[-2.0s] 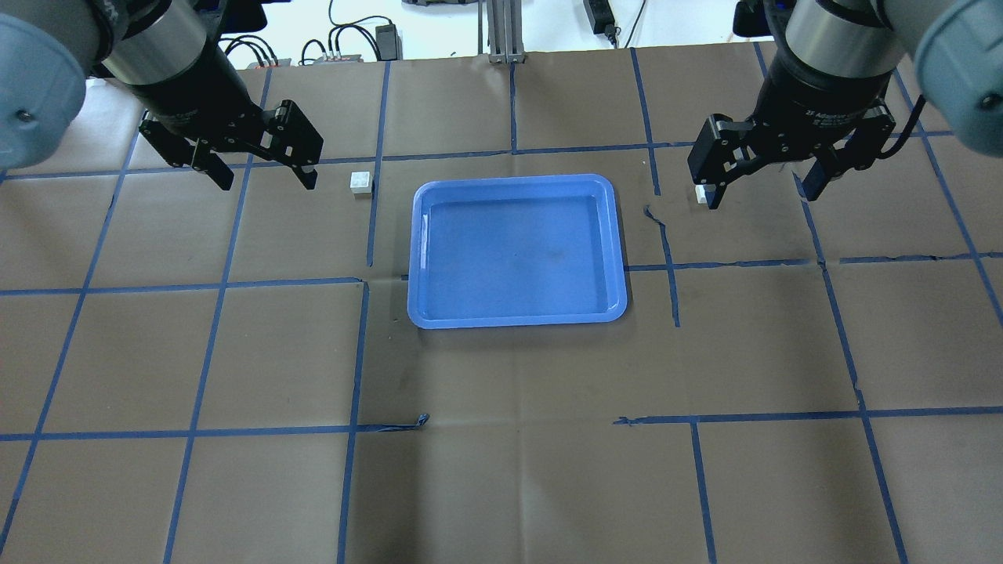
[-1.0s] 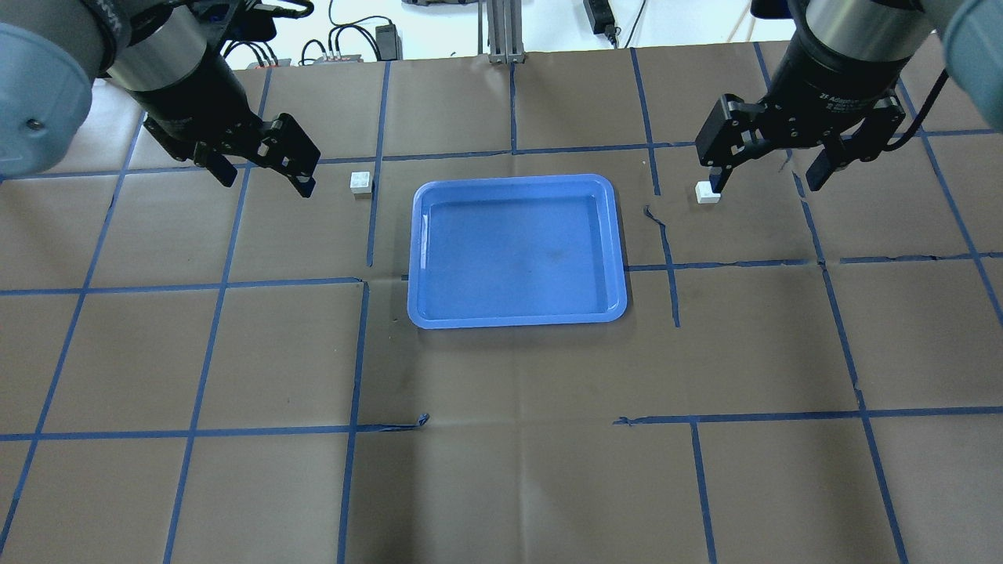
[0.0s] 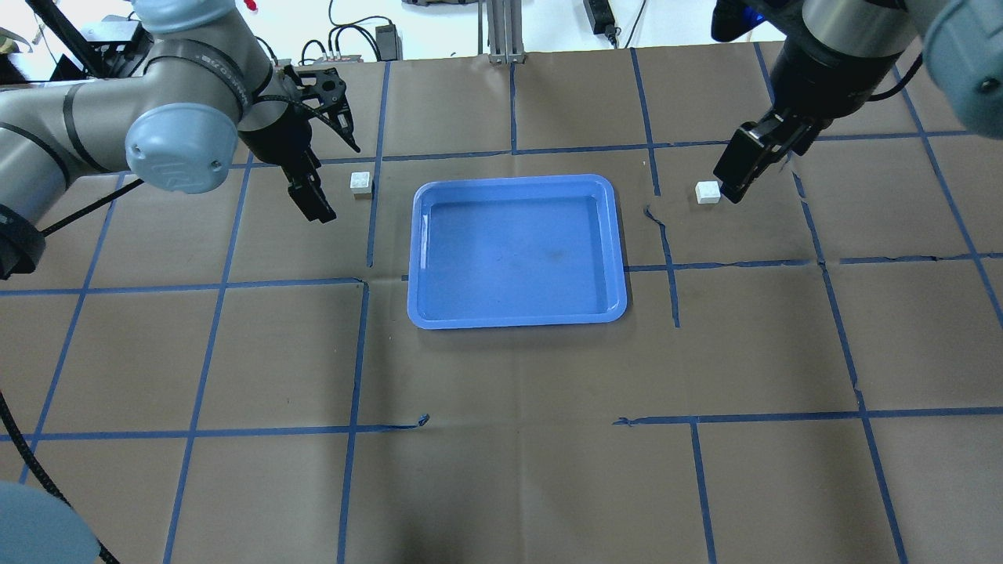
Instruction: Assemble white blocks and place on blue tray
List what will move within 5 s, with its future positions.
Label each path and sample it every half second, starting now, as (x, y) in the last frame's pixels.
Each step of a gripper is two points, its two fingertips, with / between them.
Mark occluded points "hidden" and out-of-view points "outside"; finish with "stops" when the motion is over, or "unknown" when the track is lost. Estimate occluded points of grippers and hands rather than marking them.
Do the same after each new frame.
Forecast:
white block: (360, 183) (360, 183) (360, 183) (360, 183) (360, 183) (362, 182) (390, 191) (476, 228) (500, 262) stops
robot's left gripper: (313, 168)/(327, 215) (335, 170)/(336, 214) (349, 171)/(348, 213) (357, 168)/(354, 209) (360, 172)/(358, 209) (356, 174)/(355, 191) (385, 178)/(384, 196) (471, 218)/(474, 236) (497, 255)/(500, 273) (499, 255)/(501, 275) (497, 230)/(502, 273)
robot's right gripper: (731, 194)/(791, 151) (775, 177)/(784, 116) (788, 146)/(775, 91) (759, 163)/(743, 116) (745, 177)/(730, 133) (735, 193)/(719, 150) (727, 205)/(713, 163) (722, 223)/(707, 181) (718, 214)/(707, 181) (715, 202)/(709, 185) (724, 186)/(719, 169)

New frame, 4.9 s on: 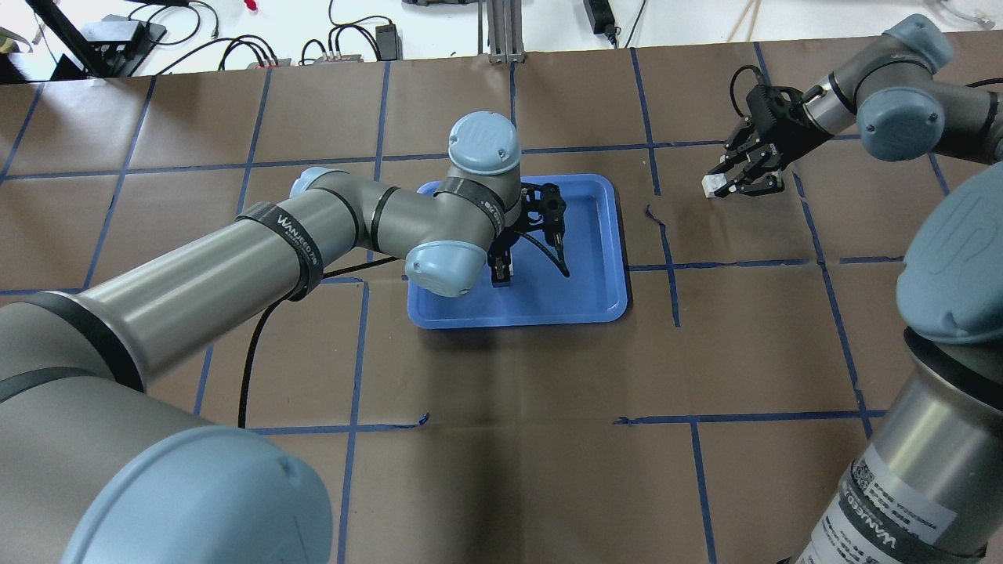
white block: (715, 185) (718, 191) (656, 219) (594, 227) (549, 245) (527, 258) stops
robot's left gripper: (498, 241)/(502, 275) (480, 213)/(485, 260) (421, 194)/(430, 252) (362, 174)/(389, 235) (340, 148)/(382, 205) (290, 150)/(354, 189) (245, 168)/(325, 185) (237, 163)/(323, 167) (240, 156)/(325, 158) stops
robot's right gripper: (722, 189)/(717, 172) (719, 201)/(715, 183) (660, 229)/(658, 210) (580, 241)/(580, 222) (540, 257)/(541, 238) (527, 267)/(529, 248) (522, 272)/(524, 253) stops

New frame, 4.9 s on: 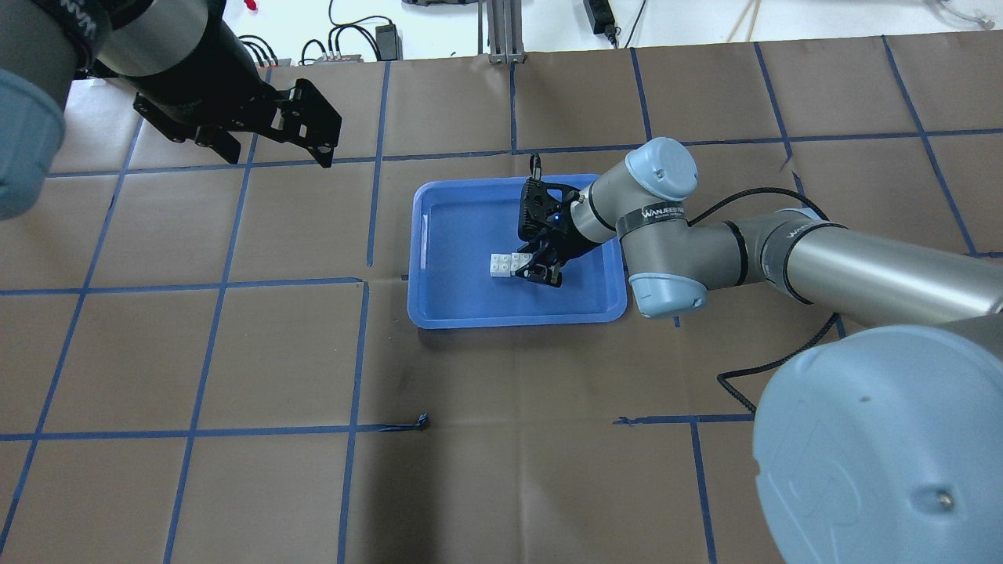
robot's right gripper: (522, 274)/(523, 254) (522, 275)/(524, 252) (525, 275)/(534, 230) (547, 259)/(565, 216) (589, 214)/(632, 184) (651, 166)/(720, 150) (693, 163)/(774, 152) (707, 169)/(791, 165) (705, 178)/(790, 177) (703, 186)/(789, 185) (703, 186)/(789, 185)

